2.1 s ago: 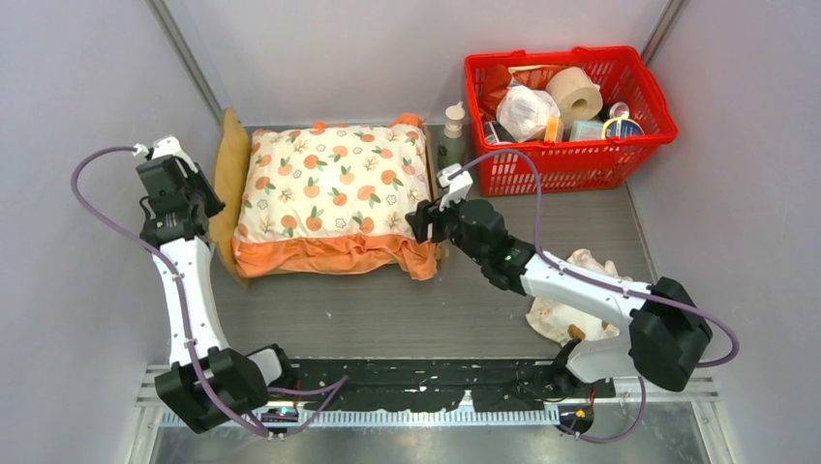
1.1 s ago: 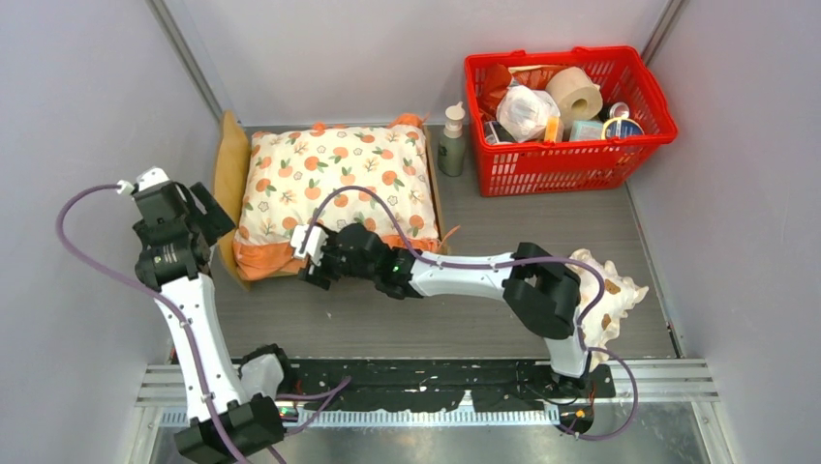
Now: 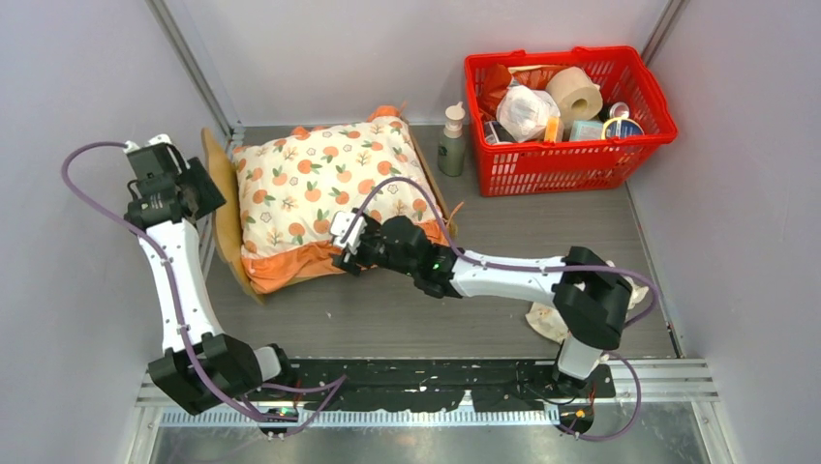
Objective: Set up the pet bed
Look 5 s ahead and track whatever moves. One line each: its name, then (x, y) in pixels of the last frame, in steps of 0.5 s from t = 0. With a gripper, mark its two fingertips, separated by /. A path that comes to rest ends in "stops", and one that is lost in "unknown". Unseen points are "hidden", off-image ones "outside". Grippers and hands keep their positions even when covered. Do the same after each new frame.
robot's left gripper: (197, 210)/(218, 198) (192, 194)/(225, 167) (207, 227)/(233, 199) (208, 245)/(227, 219) (221, 262)/(242, 239) (242, 270)/(262, 254) (254, 255)/(272, 245) (267, 243)/(281, 236) stops
robot's right gripper: (330, 256)/(341, 227) (295, 299)/(295, 267) (280, 286)/(279, 266) (280, 264)/(280, 263) (288, 231)/(289, 230) (293, 224)/(294, 223) (299, 215)/(299, 215) (302, 209)/(302, 209) (303, 206)/(304, 206) stops

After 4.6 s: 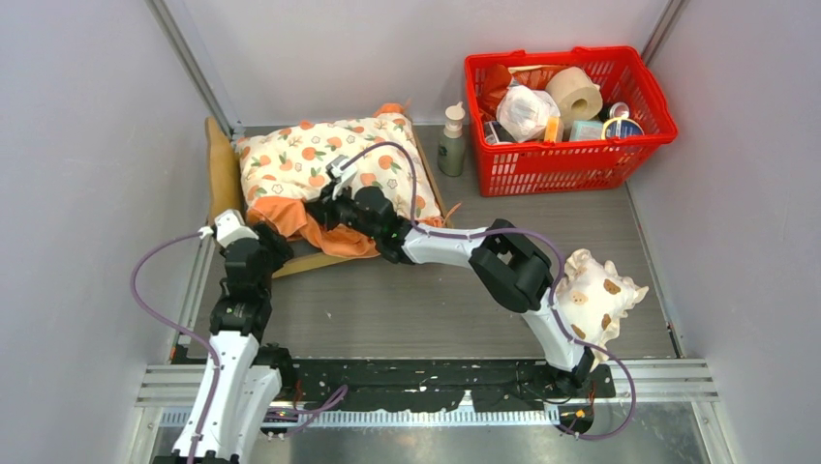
robot's left gripper: (261, 249)/(281, 236) (266, 240)/(282, 229) (271, 232)/(282, 225) (267, 227)/(267, 227) (271, 237)/(271, 237) (271, 241)/(272, 241) (279, 248)/(284, 246) (257, 240)/(281, 234) (243, 247)/(260, 240) (259, 243)/(274, 238) (259, 243)/(271, 239)

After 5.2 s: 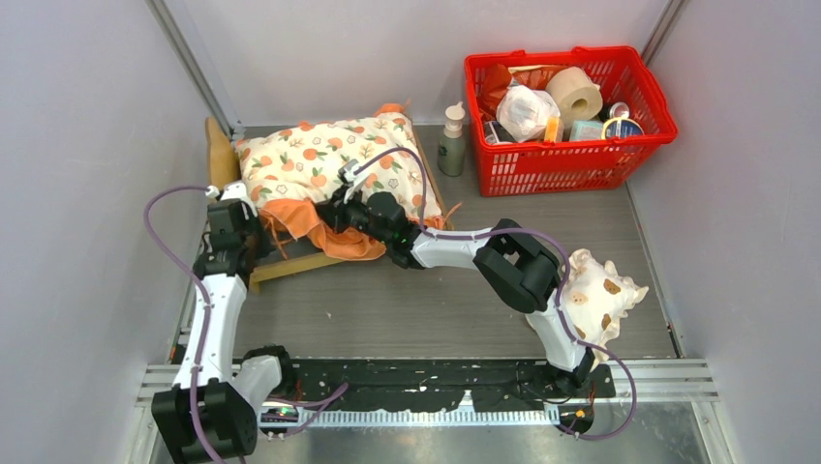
robot's left gripper: (263, 241)/(263, 241) (256, 242)/(266, 239) (262, 237)/(276, 234) (264, 237)/(264, 237) (256, 241)/(256, 241) (269, 245)/(269, 245) (284, 261)/(284, 261) (283, 251)/(283, 251) (288, 247)/(288, 247) (285, 245)/(285, 245) (279, 251)/(279, 251)
robot's right gripper: (315, 206)/(315, 206) (316, 206)/(316, 205) (315, 205)/(316, 205) (316, 204)/(317, 203) (316, 206)/(316, 205) (316, 210)/(316, 209) (310, 222)/(318, 215) (326, 237)/(342, 223) (310, 303)/(324, 286) (290, 297)/(307, 282) (298, 294)/(312, 283)

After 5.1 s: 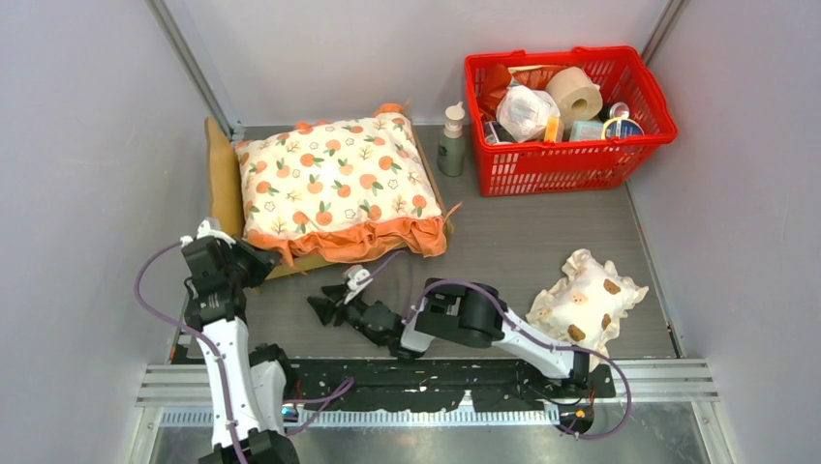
orange-print ruffled cushion: (337, 190) (337, 190) (337, 190) (337, 190) (335, 189) (331, 187) (322, 181) stops
wooden pet bed frame: (326, 199) (326, 199) (326, 199) (326, 199) (324, 198) (321, 196) (312, 193) stops
robot's left gripper: (277, 254)/(277, 254) (275, 257)/(275, 257) (274, 260)/(274, 260) (271, 264)/(271, 264) (271, 266)/(271, 266) (277, 275)/(277, 275) (286, 278)/(286, 278) (279, 269)/(279, 269) stops
robot's right gripper: (308, 299)/(321, 289) (365, 289)/(381, 280) (429, 199)/(456, 193) (431, 205)/(453, 197) (428, 203)/(445, 195) (427, 194)/(432, 190) (412, 174)/(418, 170) (393, 163)/(420, 148) (360, 266)/(382, 250) (312, 305)/(332, 287) (289, 286)/(312, 268)

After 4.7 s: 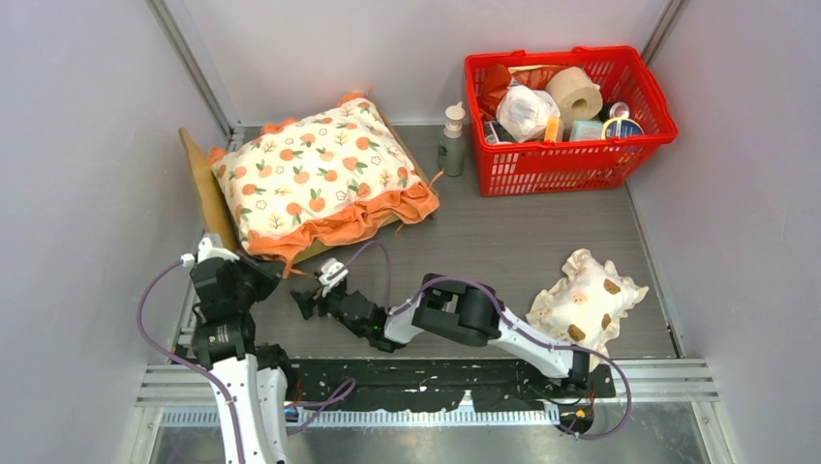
robot's left gripper: (282, 263)/(282, 263) (281, 261)/(281, 261) (281, 260)/(281, 260) (279, 256)/(279, 256) (282, 254)/(282, 254) (273, 279)/(273, 278) (277, 279)/(277, 279) (307, 281)/(307, 281) (307, 277)/(307, 276) (301, 278)/(306, 273) (287, 262)/(299, 255)
robot's right gripper: (292, 293)/(314, 274) (288, 275)/(309, 258) (281, 272)/(295, 259) (299, 274)/(299, 273) (316, 292)/(316, 291) (313, 306)/(314, 306) (330, 289)/(330, 289) (363, 277)/(363, 277) (353, 291)/(353, 290) (343, 295)/(349, 286) (337, 292)/(344, 280)

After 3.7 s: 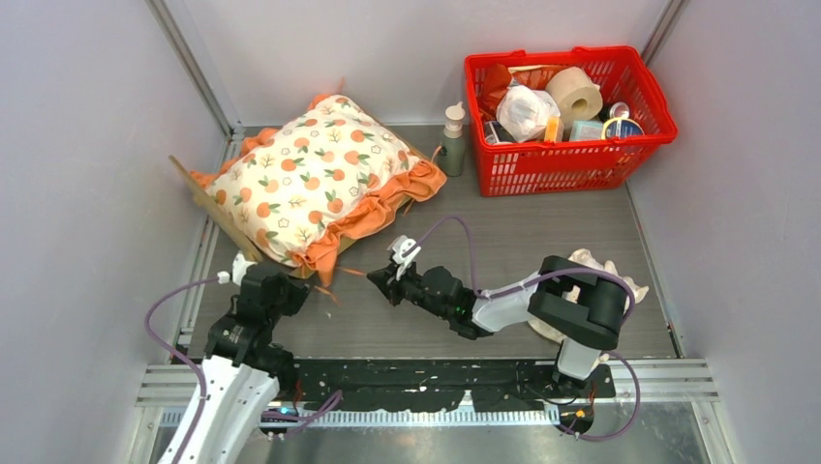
robot's left gripper: (312, 282)/(312, 282) (306, 278)/(307, 277) (294, 274)/(303, 267) (287, 260)/(301, 254) (292, 248)/(305, 248) (295, 256)/(315, 255) (311, 256)/(329, 264) (291, 227)/(312, 234) (285, 232)/(305, 234) (291, 248)/(306, 248) (302, 263)/(302, 263)
robot's right gripper: (369, 275)/(369, 274) (345, 291)/(346, 290) (346, 297)/(353, 285) (337, 296)/(343, 285) (337, 293)/(338, 292) (330, 307)/(330, 306) (343, 309)/(348, 301) (313, 285)/(329, 267) (312, 290)/(323, 279) (308, 261)/(316, 254) (296, 234)/(304, 227)

